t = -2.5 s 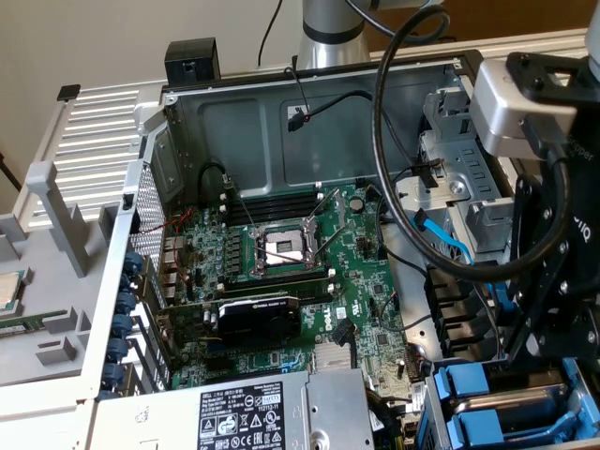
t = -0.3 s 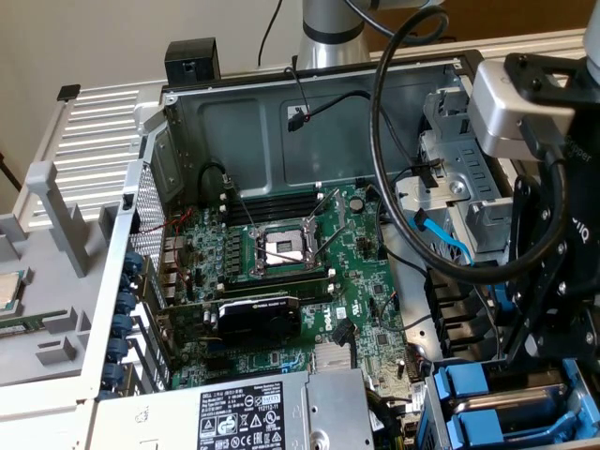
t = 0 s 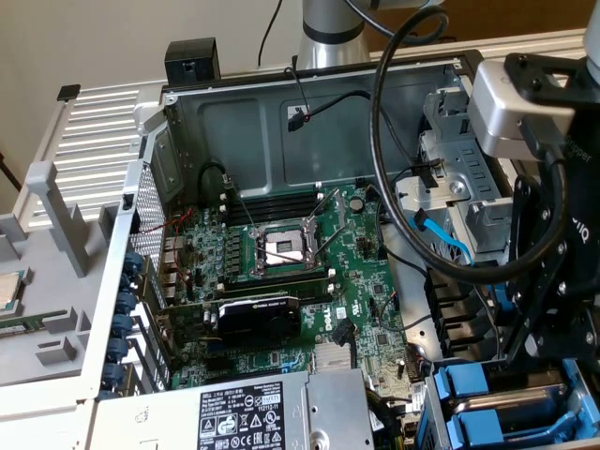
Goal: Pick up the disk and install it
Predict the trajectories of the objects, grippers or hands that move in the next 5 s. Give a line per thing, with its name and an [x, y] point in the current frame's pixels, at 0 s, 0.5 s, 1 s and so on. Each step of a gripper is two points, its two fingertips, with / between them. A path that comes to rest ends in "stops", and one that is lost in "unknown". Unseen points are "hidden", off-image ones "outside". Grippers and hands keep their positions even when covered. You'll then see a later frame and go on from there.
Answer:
black two-finger gripper: [524, 370]/[512, 352] [526, 372]/[512, 347] [528, 375]/[511, 343] [528, 373]/[510, 341] [529, 368]/[511, 335] [533, 357]/[515, 323] [538, 347]/[519, 314] [543, 338]/[524, 305] [549, 329]/[528, 297] [554, 321]/[533, 289] [558, 315]/[537, 282]

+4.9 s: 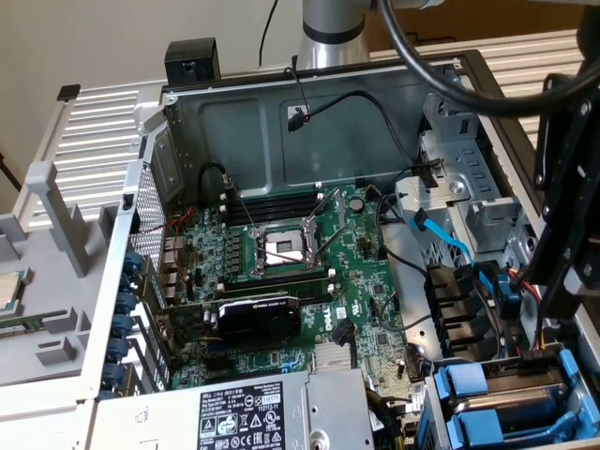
black two-finger gripper: [558, 316]/[536, 283] [559, 313]/[538, 280] [560, 312]/[538, 278] [560, 312]/[538, 278] [560, 312]/[538, 278] [555, 306]/[535, 273] [548, 295]/[530, 263] [540, 287]/[523, 257] [537, 285]/[521, 255] [534, 283]/[520, 256] [531, 280]/[520, 260]

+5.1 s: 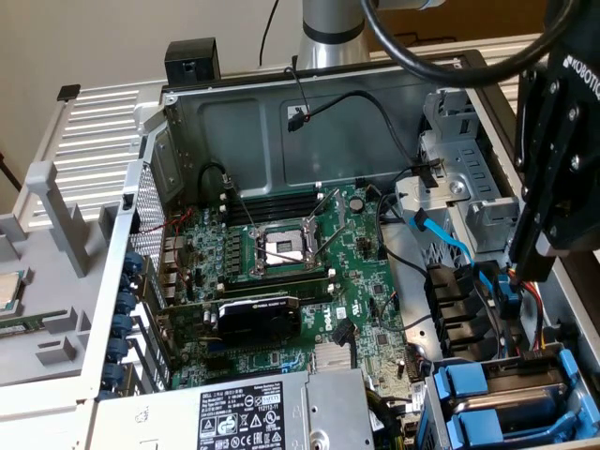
black two-finger gripper: [531, 279]/[520, 261] [532, 288]/[518, 259] [532, 297]/[515, 258] [533, 305]/[513, 256] [534, 314]/[510, 255] [532, 323]/[509, 265] [530, 330]/[507, 272] [530, 330]/[507, 273] [532, 322]/[509, 265] [539, 324]/[514, 265] [539, 329]/[514, 269]

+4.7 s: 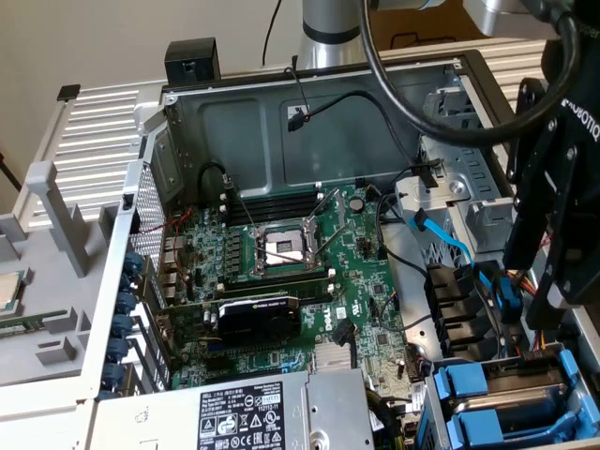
black two-finger gripper: [542, 327]/[517, 267] [536, 330]/[512, 271] [534, 336]/[510, 278] [532, 339]/[509, 281] [532, 341]/[508, 283] [528, 336]/[509, 288] [525, 332]/[510, 292] [524, 331]/[509, 292] [523, 329]/[508, 290] [522, 326]/[507, 289] [520, 323]/[507, 292]

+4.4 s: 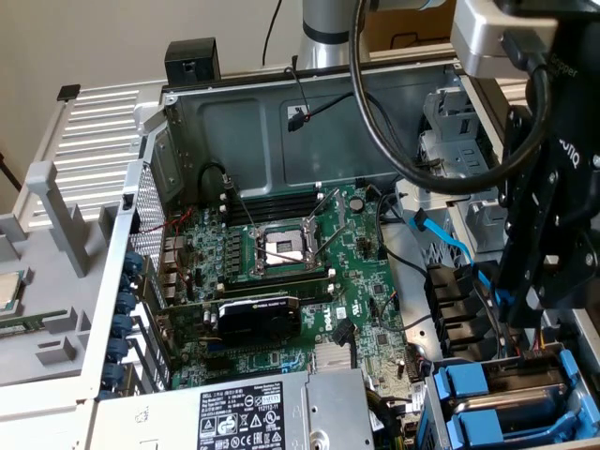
black connector with blue SATA cable: [504, 298] [505, 298] [505, 298] [505, 297] [505, 297] [505, 296] [505, 294] [504, 291] [502, 288] stops
black two-finger gripper: [522, 326]/[507, 289] [520, 324]/[507, 291] [519, 321]/[508, 294] [517, 319]/[508, 296] [516, 316]/[508, 298] [516, 314]/[508, 296] [515, 311]/[507, 294] [514, 309]/[506, 291] [513, 306]/[505, 288] stops

